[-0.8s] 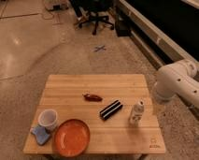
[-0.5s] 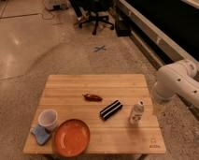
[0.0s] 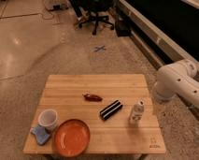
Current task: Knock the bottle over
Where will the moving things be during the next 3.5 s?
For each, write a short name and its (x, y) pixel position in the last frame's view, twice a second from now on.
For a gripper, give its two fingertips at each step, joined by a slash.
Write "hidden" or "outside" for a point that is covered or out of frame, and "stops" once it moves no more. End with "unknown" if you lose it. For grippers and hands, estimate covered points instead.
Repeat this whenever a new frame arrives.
white plastic bottle: (137, 113) (137, 113) (137, 113) (137, 113) (137, 113) (136, 113) (129, 116) (120, 131)
robot's right gripper: (150, 112)/(145, 94) (150, 112)/(145, 94) (150, 112)/(145, 94) (150, 112)/(145, 94) (154, 124)/(147, 105) (147, 127)/(141, 109) (137, 123)/(130, 106) (131, 123)/(124, 106)

